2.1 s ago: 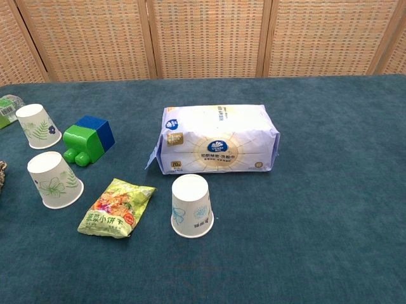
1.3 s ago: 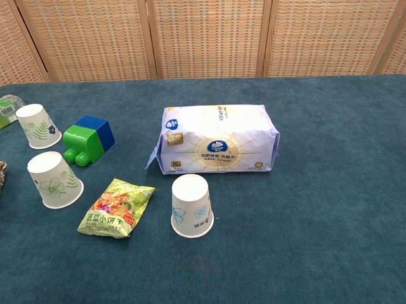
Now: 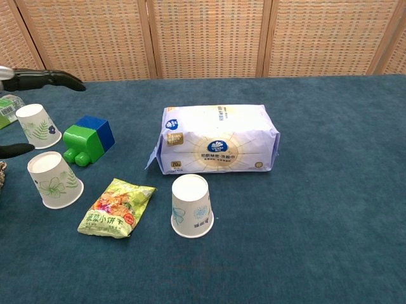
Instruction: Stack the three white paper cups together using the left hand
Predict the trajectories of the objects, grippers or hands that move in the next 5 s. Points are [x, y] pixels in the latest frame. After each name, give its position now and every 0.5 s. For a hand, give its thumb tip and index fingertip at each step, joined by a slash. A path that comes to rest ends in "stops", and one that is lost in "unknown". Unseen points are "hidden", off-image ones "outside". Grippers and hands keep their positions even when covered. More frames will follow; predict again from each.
white paper cup with light blue flowers: [192, 206] [192, 206] [192, 206] [192, 206] [192, 206] [195, 204] [167, 147] [83, 103] [31, 131] [31, 151] [39, 161]
five-fingered robot hand: [34, 147]/[85, 89] [91, 158]/[146, 118] [128, 178]/[175, 149] [161, 194]/[202, 168] [173, 200]/[210, 175] [179, 198]/[207, 176] [145, 139]/[175, 116] [54, 96]/[90, 72] [0, 128]/[34, 102] [1, 146]/[35, 122] [3, 149]/[44, 119]

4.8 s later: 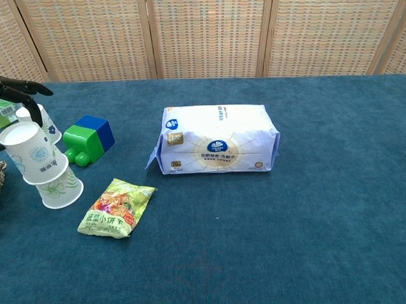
white paper cup with light blue flowers: [34, 153] [49, 177] stops
white paper cup with fern and purple flower: [39, 127] [39, 127] [39, 127] [39, 127] [39, 127] [39, 127] [39, 127] [39, 127] [38, 126] [46, 109] [32, 99]
five-fingered robot hand: [4, 148]/[40, 125] [3, 153]/[53, 105] [0, 113]/[31, 62] [0, 101]/[3, 50] outside [0, 119]/[22, 77] [13, 126]/[37, 89] [24, 131]/[41, 103] [29, 129]/[41, 107] [36, 111]/[49, 90] [16, 98]/[37, 77]

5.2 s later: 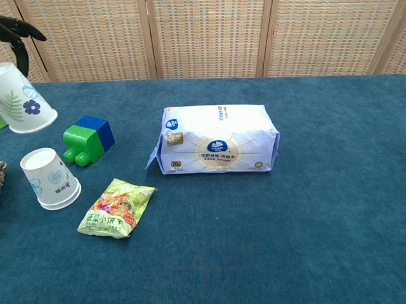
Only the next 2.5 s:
white paper cup with fern and purple flower: [19, 99] [17, 129] [25, 141] [30, 143] [33, 143] [44, 164]
five-fingered robot hand: [0, 98]/[25, 76] [0, 130]/[24, 106] [6, 145]/[32, 122] [10, 146]/[38, 121] [9, 140]/[41, 114] [8, 133]/[45, 99]

